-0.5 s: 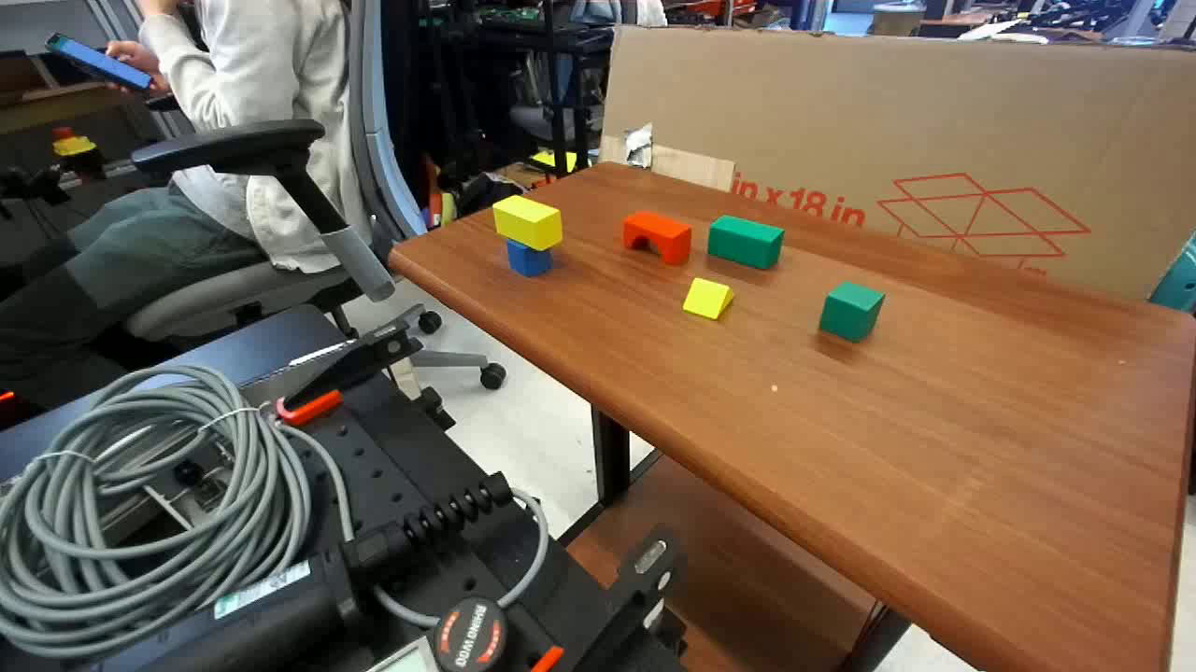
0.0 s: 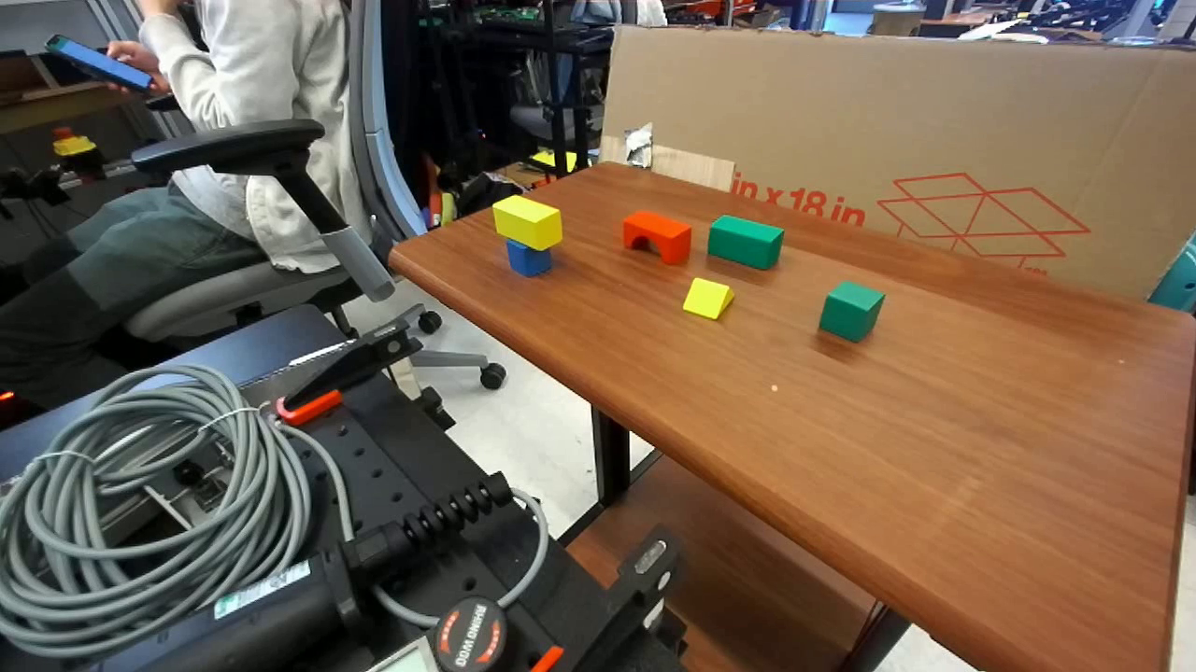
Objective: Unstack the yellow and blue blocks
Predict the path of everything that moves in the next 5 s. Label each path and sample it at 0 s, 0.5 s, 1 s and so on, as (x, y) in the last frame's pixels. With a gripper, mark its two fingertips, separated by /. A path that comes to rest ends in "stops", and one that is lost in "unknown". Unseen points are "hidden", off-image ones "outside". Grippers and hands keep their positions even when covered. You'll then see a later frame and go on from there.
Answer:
gripper: outside outside outside outside (491, 120)/(420, 105) (505, 186)/(436, 162) (529, 204)/(460, 180) (544, 222)/(477, 197) (550, 221)/(483, 198) (553, 223)/(490, 204) (570, 216)/(524, 205)

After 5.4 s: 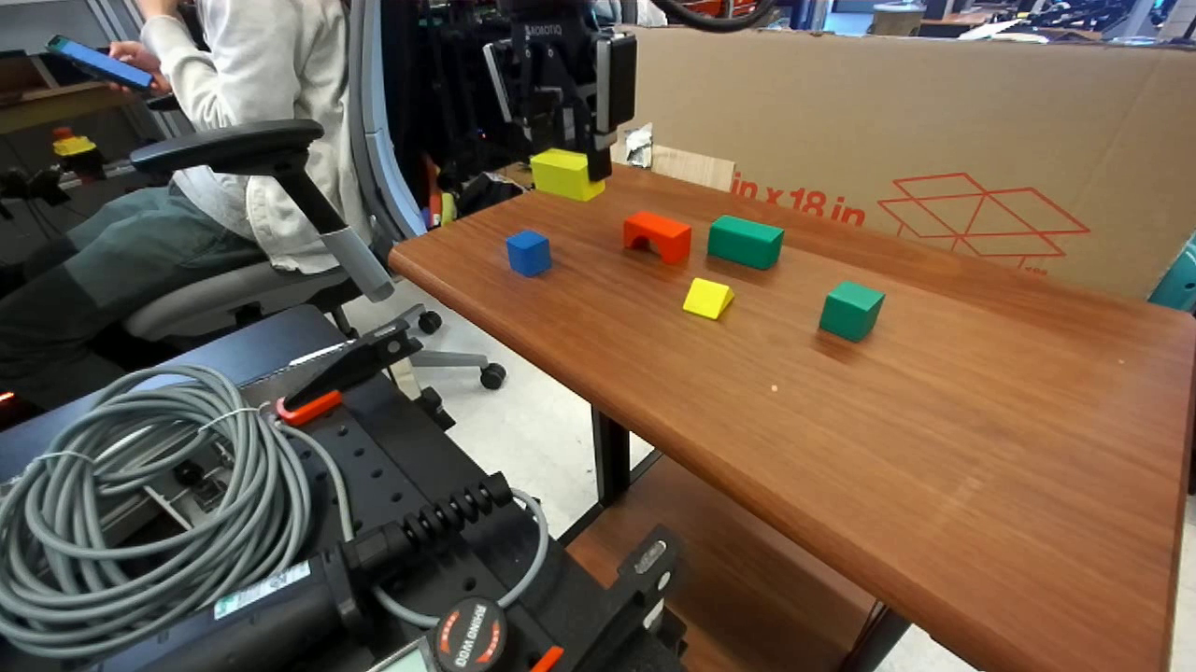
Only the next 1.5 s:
yellow rectangular block: (568, 175) (578, 185) (587, 195) (591, 199)
gripper: (599, 177)/(551, 168) (617, 176)/(573, 167) (611, 200)/(570, 192) (617, 201)/(576, 194)

